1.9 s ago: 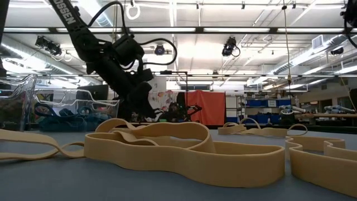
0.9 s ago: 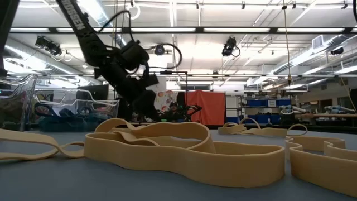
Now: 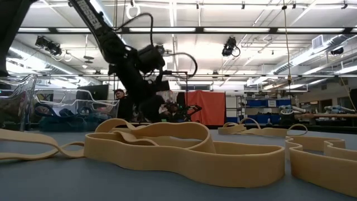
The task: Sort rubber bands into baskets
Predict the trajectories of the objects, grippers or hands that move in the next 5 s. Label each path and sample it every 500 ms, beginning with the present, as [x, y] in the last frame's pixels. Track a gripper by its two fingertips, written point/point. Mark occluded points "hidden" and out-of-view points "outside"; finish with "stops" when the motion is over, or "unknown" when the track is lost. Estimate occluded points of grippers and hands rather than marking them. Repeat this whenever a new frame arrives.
tan rubber band: hidden [165, 104] [181, 82] [193, 64] [189, 60] [184, 56] [184, 51] [308, 20] hidden hidden hidden
robot's left gripper: [162, 128]/[162, 129] [174, 93]/[174, 93] [188, 60]/[188, 59] [199, 29]/[199, 28] [198, 23]/[198, 23] [196, 16]/[196, 16] [192, 11]/[192, 11] [190, 40]/[189, 32] [183, 47]/[180, 39] [166, 62]/[165, 57] [139, 79]/[137, 75]
robot's right gripper: outside [302, 23]/[296, 30] [223, 31]/[224, 33] [203, 44]/[206, 48] [205, 46]/[206, 49] [209, 44]/[209, 44] [212, 41]/[212, 41] [264, 7]/[264, 8] outside outside outside

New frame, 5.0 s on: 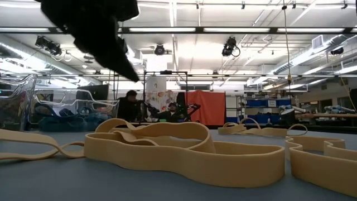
tan rubber band: [139, 131] [139, 131] [139, 131] [138, 131] [145, 115] [153, 97] [158, 85] [190, 69] [275, 38] hidden hidden
robot's left gripper: [139, 79]/[137, 75] [122, 113]/[117, 116] [123, 127]/[117, 130] [116, 135]/[115, 136] [138, 106]/[138, 106] [158, 61]/[158, 61] [160, 49]/[160, 49] [161, 40]/[161, 40] [144, 64]/[140, 61] [110, 75]/[101, 71] [109, 79]/[100, 75]
robot's right gripper: outside outside outside outside [230, 30]/[229, 41] [172, 58]/[180, 68] [167, 62]/[172, 67] [174, 67]/[175, 68] [247, 14]/[247, 15] outside outside

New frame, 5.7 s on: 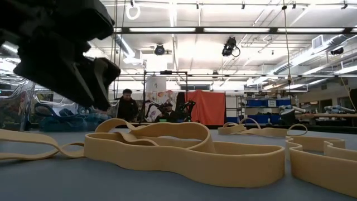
tan rubber band: [157, 137] [157, 137] [157, 135] [159, 123] [162, 102] [166, 72] [165, 74] [177, 70] [240, 42] [291, 20] hidden
robot's left gripper: [105, 107]/[90, 104] [120, 126]/[109, 127] [112, 127]/[111, 127] [144, 97]/[144, 97] [164, 49]/[164, 49] [172, 21]/[172, 21] [176, 25]/[176, 25] [164, 37]/[164, 37] [165, 47]/[164, 44] [171, 69]/[171, 66] [159, 75]/[157, 72]
robot's right gripper: outside outside outside outside/[348, 3] outside/[240, 17] [174, 34]/[179, 61] [170, 42]/[174, 58] [172, 43]/[172, 43] [211, 13]/[211, 14] outside outside

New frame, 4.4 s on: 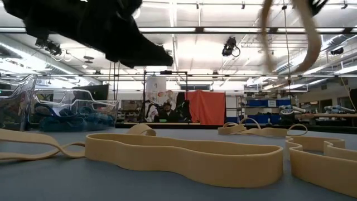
tan rubber band: [67, 143] [67, 143] [67, 143] [67, 143] [67, 143] [67, 143] [67, 143] [67, 143] [66, 144] [80, 143] [121, 132]
tan rubber band: [185, 158] [185, 158] [185, 158] [185, 158] [185, 158] [185, 158] [185, 158] [185, 158] [184, 158] [194, 158] [214, 159]
robot's left gripper: [172, 62]/[171, 60] [162, 77]/[161, 74] [157, 73]/[153, 69] [158, 73]/[152, 69] [172, 74]/[170, 70] [166, 82]/[164, 77] [144, 99]/[138, 92] [143, 120]/[138, 113] [146, 136]/[143, 129] [145, 135]/[145, 134] [187, 95]/[187, 95]
robot's right gripper: outside outside outside outside outside outside outside outside outside outside [284, 3]/[284, 12]

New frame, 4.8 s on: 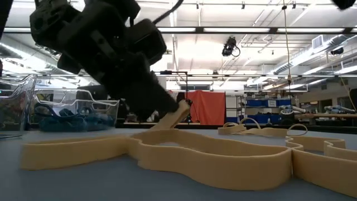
tan rubber band: [104, 141] [146, 120] [174, 102] [184, 98] [198, 115] [212, 135] [212, 135] [211, 135] [209, 122] [272, 95] [337, 56]
tan rubber band: [211, 159] [218, 160] stops
robot's left gripper: [174, 111]/[174, 111] [197, 77]/[197, 77] [204, 53]/[204, 53] [205, 52]/[205, 52] [204, 51]/[204, 51] [195, 81]/[195, 81] [161, 54]/[161, 54] [128, 12]/[128, 12] [103, 10]/[103, 9] [120, 42]/[120, 41] [159, 57]/[159, 56]
robot's right gripper: outside [266, 16]/[266, 27] [228, 47]/[229, 59] [210, 42]/[211, 53] [208, 53]/[209, 58] [222, 88]/[224, 90] [216, 98]/[219, 101] [206, 136]/[210, 136] [213, 119]/[213, 119] [266, 71]/[266, 72] [343, 30]/[343, 30]

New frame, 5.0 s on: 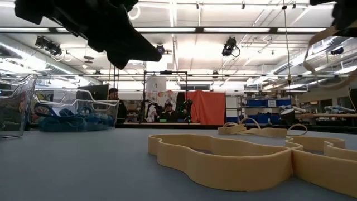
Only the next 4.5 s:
tan rubber band: [221, 161] [221, 161] [221, 161] [221, 161] [220, 160] [216, 156] [211, 151] [204, 139] [193, 117] [189, 101]
robot's left gripper: [159, 57]/[159, 56] [164, 64]/[163, 58] [168, 81]/[169, 75] [171, 101]/[171, 99] [171, 102]/[171, 95] [168, 133]/[167, 130] [170, 145]/[170, 145] [180, 107]/[180, 107] [181, 57]/[181, 57] [181, 45]/[181, 45]
robot's right gripper: [343, 30]/[343, 30] outside outside outside outside outside outside [285, 20]/[281, 31] [225, 38]/[221, 60] [183, 27]/[180, 56]

